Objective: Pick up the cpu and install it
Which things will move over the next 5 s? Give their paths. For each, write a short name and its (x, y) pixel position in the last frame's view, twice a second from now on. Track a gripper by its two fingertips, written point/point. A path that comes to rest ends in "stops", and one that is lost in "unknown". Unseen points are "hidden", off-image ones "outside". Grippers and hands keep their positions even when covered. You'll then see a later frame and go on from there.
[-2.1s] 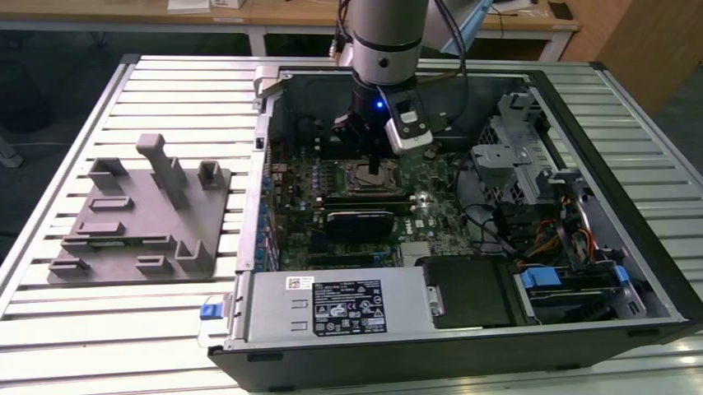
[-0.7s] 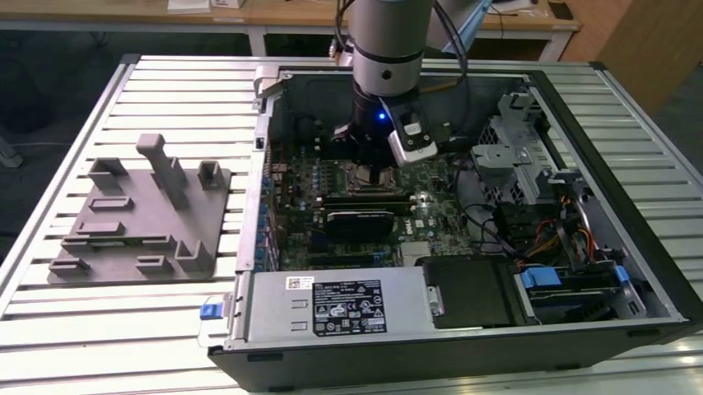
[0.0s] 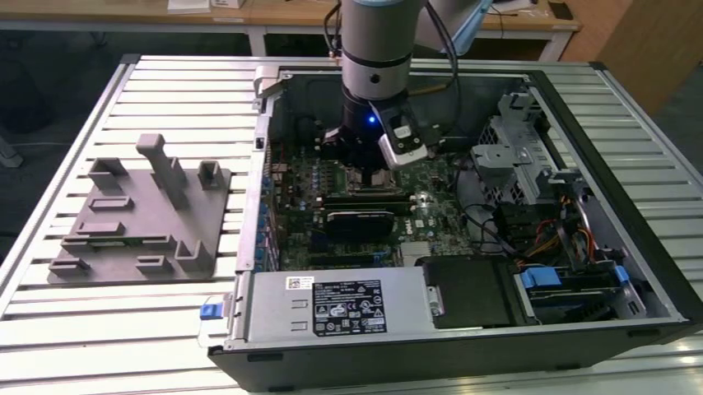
gripper: (367, 188)/(367, 188) (366, 189)/(365, 189) (366, 191)/(365, 191) (365, 192)/(365, 192) (362, 193)/(362, 193) (359, 194)/(359, 194) (357, 194)/(357, 194) stops

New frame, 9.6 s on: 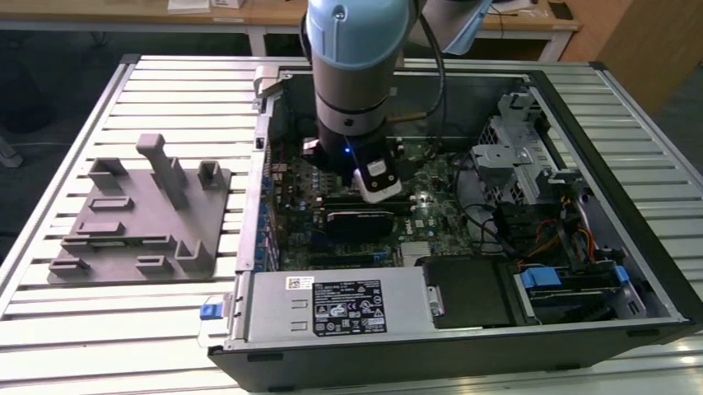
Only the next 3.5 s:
gripper: (348, 186)/(348, 186) (353, 190)/(352, 190) (360, 190)/(360, 190) (366, 188)/(366, 188) (370, 184)/(370, 184) (373, 181)/(373, 181) stops

